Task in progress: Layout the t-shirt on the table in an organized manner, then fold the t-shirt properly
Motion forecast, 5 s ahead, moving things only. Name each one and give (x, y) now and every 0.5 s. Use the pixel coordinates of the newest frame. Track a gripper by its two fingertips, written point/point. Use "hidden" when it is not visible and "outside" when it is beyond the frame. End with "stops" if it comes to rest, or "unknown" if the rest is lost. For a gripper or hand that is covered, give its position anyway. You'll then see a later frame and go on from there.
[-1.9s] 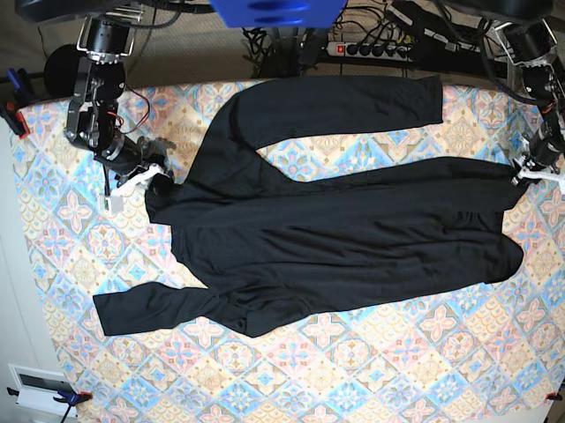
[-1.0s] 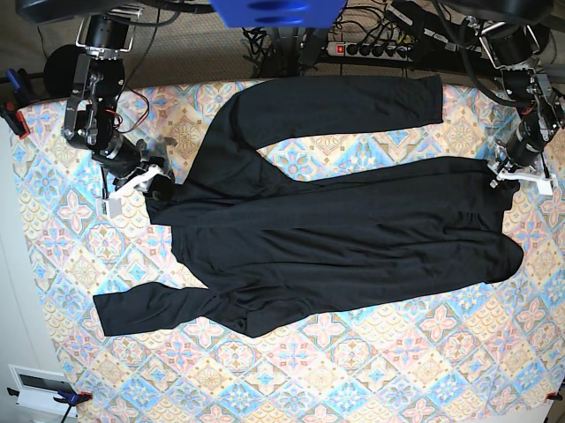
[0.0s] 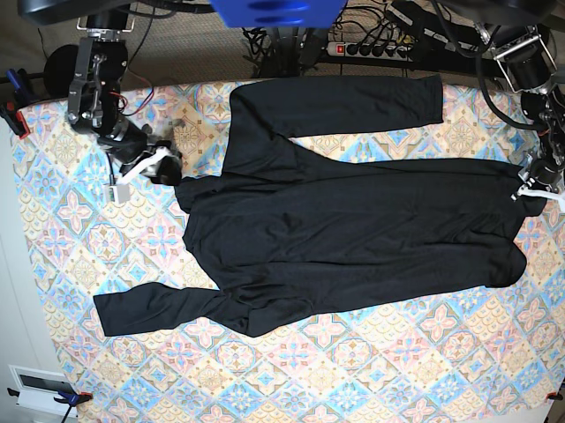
black long-sleeved t-shirt: (330, 213) (330, 213) (330, 213) (330, 213) (324, 213) (315, 212) (311, 211) (310, 211) (311, 212) (312, 214) (312, 219)
robot's left gripper: (528, 199)/(526, 200) (526, 172)/(516, 182) (526, 171)/(516, 181) (524, 171)/(514, 182) (524, 172)/(514, 183) (512, 173)/(502, 183) (488, 140)/(473, 145) (456, 121)/(441, 124) (428, 116)/(413, 117) (417, 116)/(416, 116) (486, 174)/(485, 174)
robot's right gripper: (178, 178)/(169, 176) (187, 192)/(175, 189) (186, 185)/(174, 182) (200, 183)/(187, 181) (175, 202)/(173, 202) (136, 210)/(135, 209) (143, 197)/(131, 193) (143, 199)/(131, 195) stops

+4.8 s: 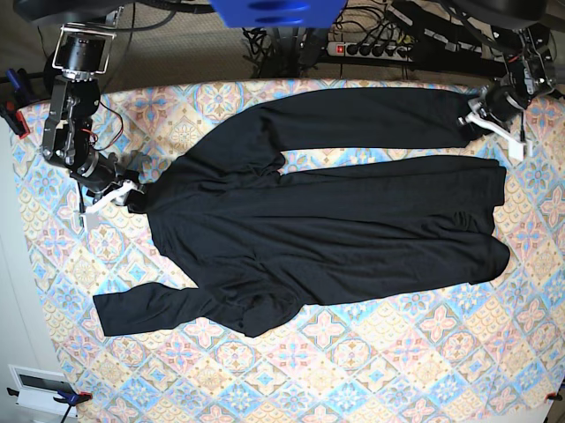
black long-sleeved t-shirt: (313, 215) (310, 224) (308, 233) (307, 238) stops
robot's left gripper: (461, 139)/(460, 140) (500, 224)/(499, 224) (520, 242)/(520, 243) (513, 209)/(509, 213) (515, 189)/(504, 201) (513, 187)/(502, 199) (512, 187)/(501, 199) (512, 187)/(500, 199) (508, 186)/(497, 198) (504, 170)/(493, 182) (512, 166)/(502, 178)
robot's right gripper: (145, 202)/(133, 198) (147, 201)/(135, 197) (148, 201)/(136, 197) (184, 192)/(170, 192) (173, 185)/(156, 192) (237, 144)/(224, 158) (244, 161)/(233, 175) (252, 171)/(251, 173) (237, 193)/(236, 194) (217, 227)/(216, 228) (215, 217)/(212, 221)

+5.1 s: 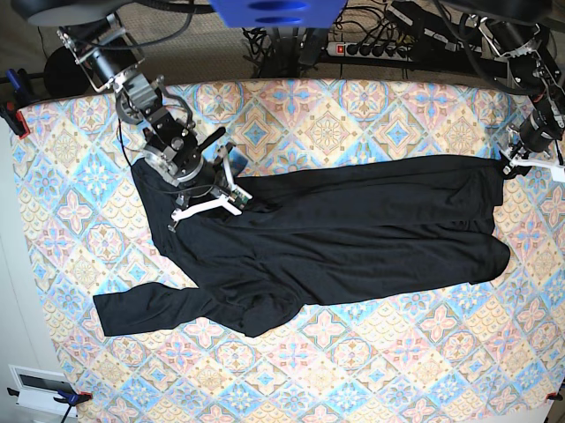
robot's left gripper: (512, 169)/(502, 180) (507, 184)/(495, 194) (507, 184)/(495, 194) (507, 184)/(495, 194) (507, 184)/(495, 194) (507, 182)/(495, 192) (492, 172)/(482, 182) (463, 156)/(454, 166) (445, 172)/(437, 184) (440, 191)/(439, 193) (464, 191)/(463, 192)
robot's right gripper: (222, 207)/(215, 215) (197, 179)/(185, 190) (193, 167)/(181, 177) (141, 185)/(141, 185) (152, 234)/(152, 234) (148, 219)/(142, 225) (112, 222)/(104, 226) (120, 217)/(112, 221) (121, 222)/(113, 226) (112, 207)/(104, 211) (105, 199)/(98, 198)

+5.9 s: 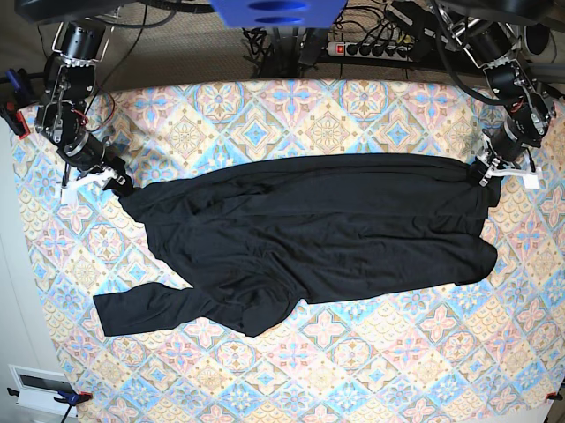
black long-sleeved t-shirt: (303, 235) (303, 235) (304, 231) (304, 219) (303, 203) (305, 190) (306, 182) stops
robot's left gripper: (474, 184)/(473, 186) (472, 179)/(472, 180) (472, 173)/(471, 174) (495, 161)/(494, 163) (503, 144)/(502, 145) (494, 116)/(493, 117) (495, 110)/(494, 110) (511, 115)/(501, 123) (532, 181)/(521, 190) (492, 246)/(477, 253) (477, 261)/(461, 264)
robot's right gripper: (132, 189)/(123, 182) (150, 213)/(141, 206) (145, 202)/(144, 202) (133, 162)/(132, 162) (122, 135)/(121, 134) (121, 123)/(120, 123) (117, 123)/(116, 122) (117, 125)/(111, 122) (107, 128)/(97, 122) (107, 138)/(95, 132) (107, 137)/(96, 132)

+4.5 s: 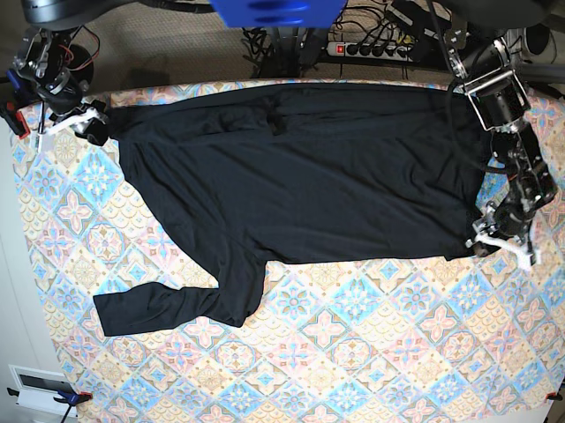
robot's left gripper: (492, 246)/(477, 253) (477, 261)/(461, 264) (474, 263)/(456, 263) (482, 255)/(464, 254) (476, 248)/(461, 244) (491, 289)/(490, 289) (491, 274)/(487, 276) (507, 242)/(495, 252) (507, 228)/(495, 238) (479, 234)/(466, 243) (468, 237)/(455, 246)
robot's right gripper: (107, 138)/(95, 132) (107, 137)/(96, 132) (108, 137)/(96, 132) (107, 139)/(96, 134) (108, 141)/(97, 135) (110, 147)/(99, 142) (131, 145)/(119, 140) (147, 176)/(132, 176) (167, 211)/(151, 214) stops

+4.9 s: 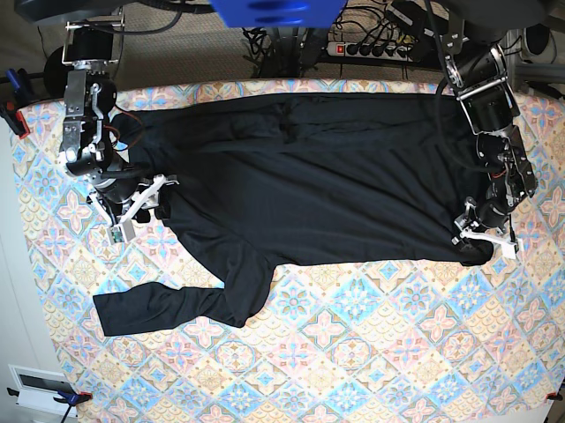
black long-sleeved t-shirt: (308, 188) (308, 187) (308, 186) (308, 185) (308, 185) (308, 185) (310, 176) (308, 164) (303, 160) stops
robot's left gripper: (468, 237)/(455, 246) (464, 238)/(460, 241) (476, 230)/(475, 231) (478, 236)/(477, 237) (477, 236)/(476, 237) (480, 239)/(479, 240) (498, 219)/(497, 219) (501, 181)/(500, 182) (483, 154)/(482, 154) (481, 142)/(477, 142) (523, 144)/(513, 152)
robot's right gripper: (166, 210)/(150, 213) (165, 205)/(148, 207) (179, 242)/(164, 245) (187, 233)/(171, 237) (189, 231)/(179, 235) (188, 240)/(188, 240) (178, 211)/(177, 211) (163, 181)/(163, 181) (157, 158)/(157, 158) (157, 148)/(157, 148) (156, 142)/(155, 142)

